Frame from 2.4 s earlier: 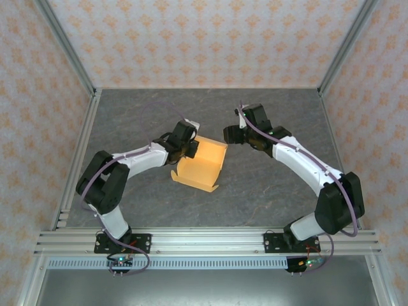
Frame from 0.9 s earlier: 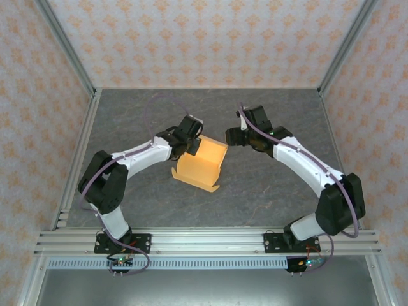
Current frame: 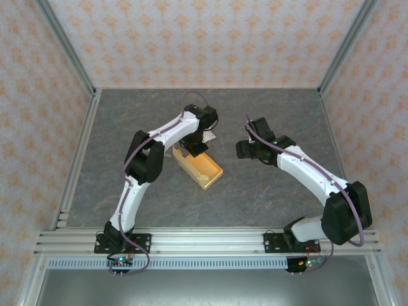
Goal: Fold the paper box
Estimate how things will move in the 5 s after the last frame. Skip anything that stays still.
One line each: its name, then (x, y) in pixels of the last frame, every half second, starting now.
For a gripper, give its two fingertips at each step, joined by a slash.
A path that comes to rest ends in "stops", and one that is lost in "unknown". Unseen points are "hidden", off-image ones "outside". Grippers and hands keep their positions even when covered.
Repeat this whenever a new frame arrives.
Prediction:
orange paper box: (200, 168) (203, 165) (203, 165) (203, 165) (203, 165) (206, 163) (212, 162) (214, 163) (214, 162) (213, 159) (213, 155)
robot's left gripper: (192, 155)/(193, 155) (196, 149)/(202, 156) (188, 119)/(199, 124) (151, 154)/(163, 153) (171, 176)/(179, 175) (178, 170)/(185, 168) (200, 146)/(207, 145) (185, 131)/(192, 129) (164, 128)/(173, 126) (158, 139)/(166, 137) (142, 149)/(154, 145)
robot's right gripper: (242, 149)/(257, 148) (239, 156)/(253, 155) (225, 163)/(237, 163) (223, 160)/(235, 160) (227, 160)/(238, 159) (228, 164)/(238, 162) (240, 168)/(251, 167) (233, 184)/(241, 184) (216, 189)/(220, 188) (207, 179)/(211, 178) (202, 173)/(208, 172)

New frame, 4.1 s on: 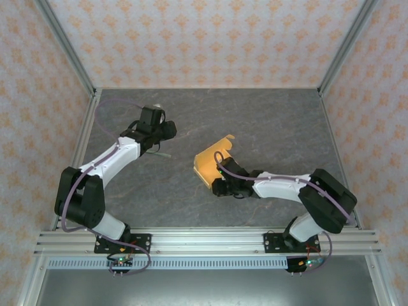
orange paper box: (214, 162) (213, 158) (213, 154) (213, 150) stops
grey-green pen: (159, 154) (159, 154) (159, 154) (159, 154) hidden hidden hidden (157, 157) (177, 137) hidden hidden
robot's left gripper: (163, 130)/(172, 128) (155, 141)/(164, 139) (140, 150)/(152, 146) (136, 161)/(152, 155) (145, 161)/(161, 156) (149, 155)/(165, 150) (155, 154)/(162, 151) (157, 153)/(159, 152) (171, 135)/(172, 136) (210, 156)/(211, 157) (213, 156)/(214, 158)
robot's right gripper: (215, 188)/(219, 187) (205, 176)/(209, 175) (201, 174)/(209, 172) (199, 170)/(209, 165) (201, 171)/(213, 164) (203, 171)/(214, 164) (205, 171)/(216, 164) (209, 169)/(222, 162) (220, 159)/(235, 154) (257, 139)/(276, 143) (262, 142)/(281, 145)

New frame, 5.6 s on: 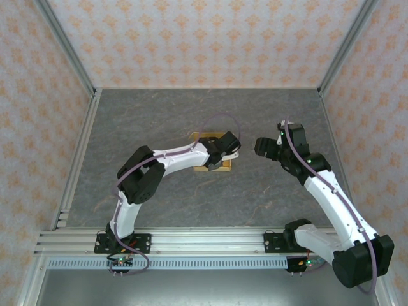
robot's left gripper: (211, 151)/(213, 158) (205, 146)/(210, 154) (168, 141)/(182, 146) (180, 144)/(193, 147) (189, 139)/(195, 140) (193, 142)/(197, 143) (192, 138)/(195, 139) (194, 139)/(194, 139) (194, 141)/(195, 141) (195, 145)/(195, 145) (193, 149)/(193, 149)
robot's right gripper: (260, 144)/(279, 148) (245, 148)/(261, 149) (233, 146)/(246, 144) (232, 142)/(238, 141) (230, 141)/(232, 141) (230, 140)/(231, 140) (229, 139)/(230, 139) (229, 140)/(229, 140) (229, 140)/(229, 140) (230, 144)/(230, 144) (230, 148)/(230, 148)

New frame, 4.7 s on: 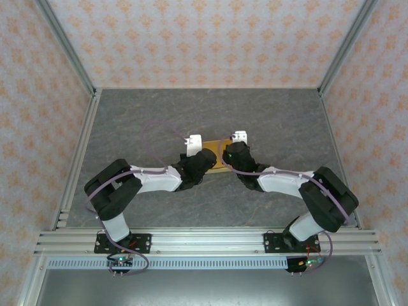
orange paper box: (214, 156) (214, 158) (212, 152) (211, 151) (208, 150) (206, 150) stops
robot's left gripper: (195, 147)/(195, 147) (193, 149)/(194, 149) (192, 141)/(192, 141) (191, 142)/(191, 142) (191, 143)/(191, 143) (187, 144)/(187, 144) (187, 144)/(187, 144) (186, 144)/(187, 144) (184, 146)/(188, 145) (181, 151)/(189, 150) (178, 158)/(188, 158)
robot's right gripper: (230, 145)/(230, 145) (230, 147)/(230, 147) (228, 141)/(228, 141) (227, 142)/(227, 142) (227, 143)/(227, 143) (228, 148)/(234, 148) (230, 137)/(242, 136) (217, 124)/(229, 126) (216, 134)/(226, 136) (216, 137)/(227, 139) (217, 138)/(227, 140)

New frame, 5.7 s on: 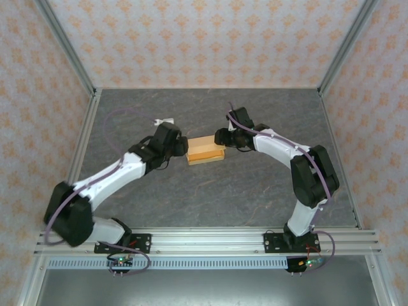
robot's left gripper: (169, 143)/(183, 142) (179, 155)/(191, 154) (176, 141)/(191, 141) (185, 132)/(199, 134) (190, 149)/(202, 150) (188, 150)/(201, 150) (193, 149)/(202, 149) (193, 149)/(200, 149) stops
robot's right gripper: (218, 139)/(227, 140) (220, 147)/(229, 148) (222, 141)/(232, 141) (218, 173)/(228, 173) (218, 163)/(226, 166) (222, 163)/(229, 167) (220, 162)/(225, 165) (221, 161)/(222, 162) (221, 156)/(221, 156) stops

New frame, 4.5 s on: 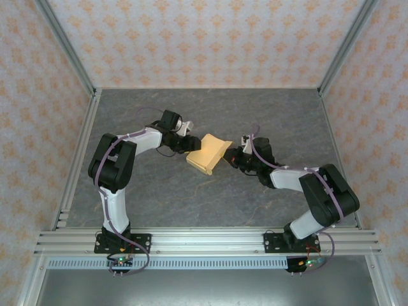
robot's left gripper: (195, 150)/(201, 149) (196, 151)/(200, 150) (195, 151)/(198, 150) (193, 151)/(196, 149) (192, 155)/(195, 154) (193, 157)/(197, 155) (186, 154)/(193, 152) (170, 146)/(182, 144) (183, 158)/(199, 162) (193, 155)/(208, 161) (197, 154)/(207, 158)
robot's right gripper: (222, 154)/(222, 155) (223, 157)/(223, 157) (221, 152)/(221, 152) (219, 146)/(219, 146) (214, 143)/(214, 143) (213, 145)/(213, 145) (211, 143)/(211, 143) stops

